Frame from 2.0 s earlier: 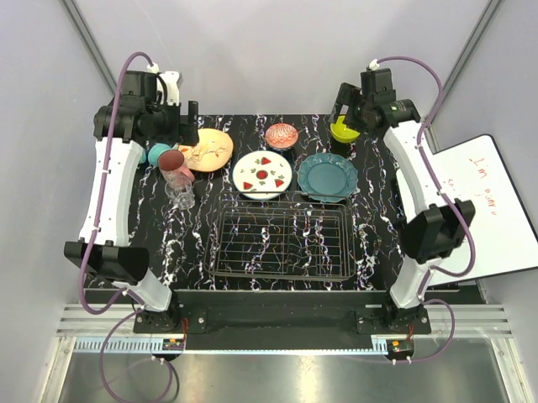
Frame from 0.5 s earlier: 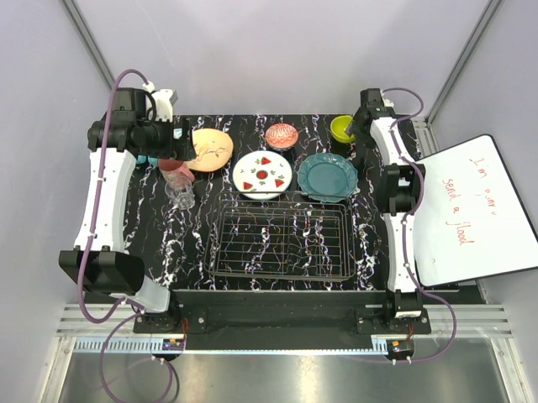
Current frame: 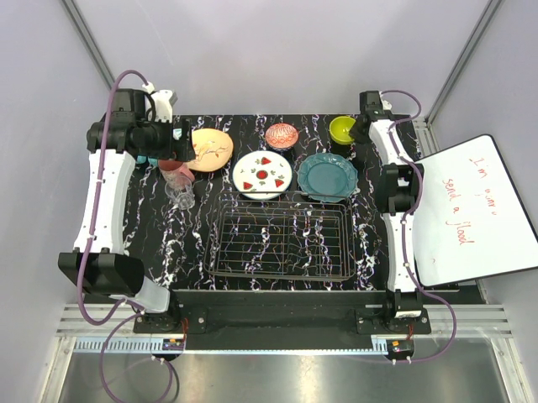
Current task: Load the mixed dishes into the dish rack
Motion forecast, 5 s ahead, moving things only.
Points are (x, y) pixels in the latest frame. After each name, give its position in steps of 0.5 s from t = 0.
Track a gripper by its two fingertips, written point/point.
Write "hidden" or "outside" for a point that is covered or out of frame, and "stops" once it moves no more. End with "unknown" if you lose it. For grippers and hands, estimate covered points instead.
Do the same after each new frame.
yellow-green bowl: (342, 129) (342, 121) (316, 140) (323, 187) (320, 195) (319, 199) (319, 202) (327, 185) (333, 163) (319, 167) (307, 181)
teal scalloped plate: (327, 177) (327, 177) (327, 177) hidden (327, 177) (327, 177) (327, 176) (325, 159) (322, 137) stops
white watermelon-print plate: (262, 175) (262, 175) (262, 175) (262, 175) (262, 175) (262, 175) (262, 175) (259, 171) (255, 165) stops
wire dish rack: (281, 238) (281, 238) (281, 238) (281, 238) (281, 238) (281, 238) (283, 236) (282, 224) (275, 214) stops
robot's left gripper: (165, 153)/(194, 156) (169, 166)/(197, 170) (168, 164)/(196, 170) (171, 166)/(198, 172) (215, 163)/(238, 175) (238, 185)/(252, 200) (242, 193)/(247, 200) (228, 196)/(228, 196) (217, 198)/(223, 205) stops
robot's right gripper: (353, 138)/(356, 140) (358, 127)/(358, 127) (347, 145)/(347, 145) (344, 180)/(344, 180) (343, 195)/(343, 195) (345, 209)/(345, 209) (341, 196)/(342, 196) (342, 182)/(342, 182) (346, 164)/(346, 164) (325, 168)/(325, 168) (306, 182)/(318, 177)

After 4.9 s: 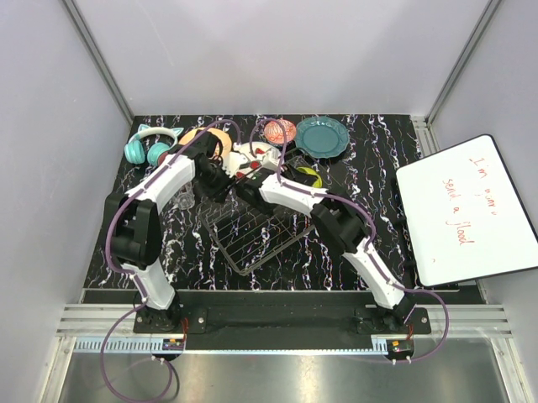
red and blue patterned bowl: (280, 132) (280, 132) (280, 132) (280, 132) (280, 132) (280, 132) (280, 132) (280, 134) (285, 129) (303, 135) hidden
wire dish rack: (273, 214) (273, 214) (275, 215) (280, 218) stops
robot's left gripper: (219, 196)/(224, 203) (221, 196)/(226, 202) (237, 190)/(240, 196) (241, 198)/(244, 205) (240, 200)/(242, 206) (235, 200)/(238, 205) (233, 199)/(236, 205) (231, 198)/(234, 204) (229, 204)/(231, 210) (229, 203)/(231, 208) (231, 199)/(233, 204)
robot's right gripper: (314, 178)/(318, 177) (306, 177)/(322, 173) (336, 116)/(364, 128) (304, 116)/(326, 123) (291, 128)/(310, 134) (288, 139)/(302, 144) (287, 138)/(296, 141) (291, 142)/(291, 142) (297, 133)/(297, 133) (317, 115)/(317, 115) (352, 161)/(352, 161)

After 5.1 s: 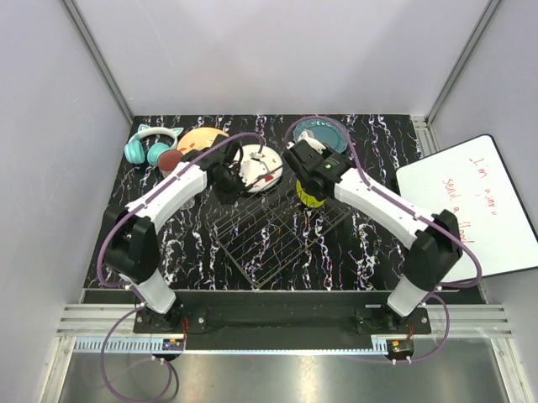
yellow-green bowl: (312, 190) (312, 190) hidden hidden (301, 180) (304, 188) (312, 205) (320, 218) (322, 220) (327, 212) (328, 210)
red and blue patterned bowl: hidden hidden (334, 201) (329, 204) (327, 205) (328, 213) (330, 238) (330, 255) (329, 258) (325, 248) (323, 245)
wire dish rack: (282, 221) (282, 221) (281, 221) (278, 221) (277, 221) (277, 226) (278, 240) (278, 246) (278, 245) (278, 229) (277, 224)
robot's left gripper: (232, 198)/(234, 203) (233, 197)/(236, 202) (234, 197)/(237, 201) (235, 196)/(237, 200) (235, 196)/(237, 200) (240, 197)/(242, 202) (246, 204)/(247, 208) (253, 206)/(253, 209) (254, 200)/(253, 207) (263, 180)/(263, 187) (265, 174)/(265, 180)
robot's right gripper: (355, 165)/(355, 165) (358, 179)/(358, 179) (348, 186)/(348, 186) (341, 191)/(341, 191) (332, 205)/(345, 186) (343, 127)/(371, 130) (339, 117)/(360, 128) (346, 139)/(358, 154) (336, 146)/(344, 160) (334, 145)/(338, 154) (335, 150)/(335, 150)

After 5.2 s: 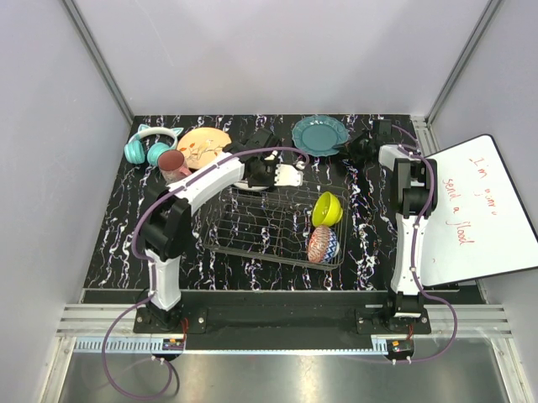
teal scalloped plate: (320, 136) (320, 139) (320, 140) (320, 141) (319, 152) (302, 178) (296, 186) (293, 194) (290, 197) (289, 200) (288, 205)
robot's left gripper: (263, 177)/(262, 183) (257, 183)/(257, 189) (245, 151)/(250, 162) (233, 157)/(239, 166) (227, 157)/(234, 164) (227, 162)/(234, 169) (227, 163)/(234, 170) (227, 166)/(234, 172) (228, 169)/(234, 175) (228, 172)/(234, 178) (224, 176)/(231, 182)
robot's right gripper: (335, 150)/(335, 150) (338, 149)/(338, 149) (337, 143)/(337, 143) (339, 142)/(339, 142) (347, 143)/(347, 142) (320, 171)/(320, 171) (316, 179)/(316, 179) (313, 187)/(313, 187) (313, 187)/(313, 187) (306, 190)/(306, 189) (302, 194)/(302, 194)

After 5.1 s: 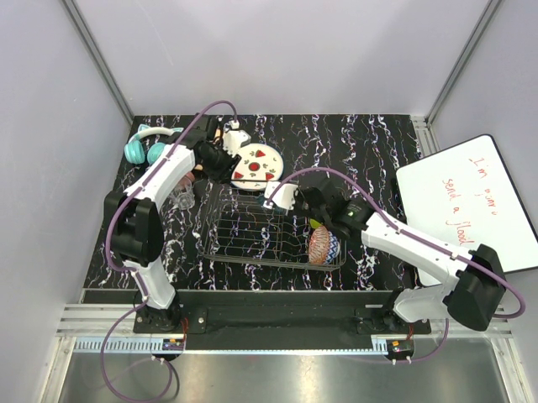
white watermelon-print plate: (254, 167) (254, 167) (254, 167) (254, 167) (254, 167) (254, 167) (257, 166) (262, 165) (268, 163) (275, 159) (284, 139)
robot's left gripper: (224, 176)/(230, 182) (224, 175)/(230, 181) (224, 171)/(230, 177) (218, 149)/(225, 154) (203, 152)/(209, 158) (215, 167)/(219, 173) (221, 170)/(224, 177) (228, 167)/(231, 174) (230, 166)/(232, 174) (241, 158)/(244, 166) (192, 131)/(201, 137)
robot's right gripper: (302, 195)/(303, 192) (306, 198)/(313, 182) (308, 190)/(322, 170) (328, 75)/(350, 73) (297, 131)/(308, 139) (287, 138)/(297, 145) (275, 147)/(285, 154) (281, 159)/(288, 163) (287, 163)/(288, 163) (299, 157)/(299, 157) (313, 126)/(313, 126)

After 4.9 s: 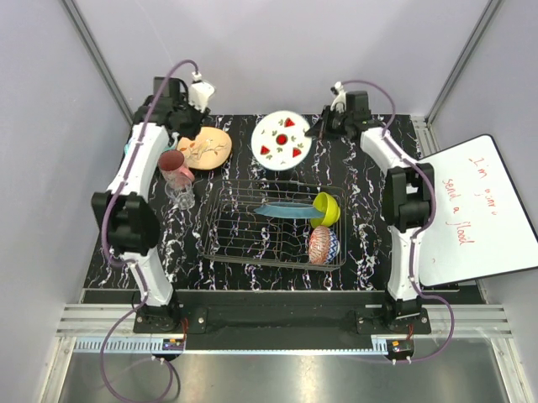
white watermelon-print plate: (282, 140) (291, 138) (299, 184) (306, 220) (286, 241) (289, 235) (292, 228) (294, 229) (293, 230) (295, 226) (301, 231)
robot's left gripper: (193, 126)/(201, 132) (205, 152)/(213, 156) (207, 159)/(215, 162) (208, 161)/(215, 164) (209, 161)/(216, 164) (209, 163)/(216, 166) (208, 165)/(215, 168) (207, 169)/(214, 172) stops
robot's right gripper: (308, 134)/(308, 134) (323, 123)/(323, 123) (333, 164)/(333, 164) (331, 198)/(331, 198) (299, 223)/(299, 223) (292, 219)/(292, 219) (296, 227)/(296, 227) (298, 234)/(298, 234) (298, 231)/(298, 231) (298, 226)/(298, 226) (305, 235)/(305, 235)

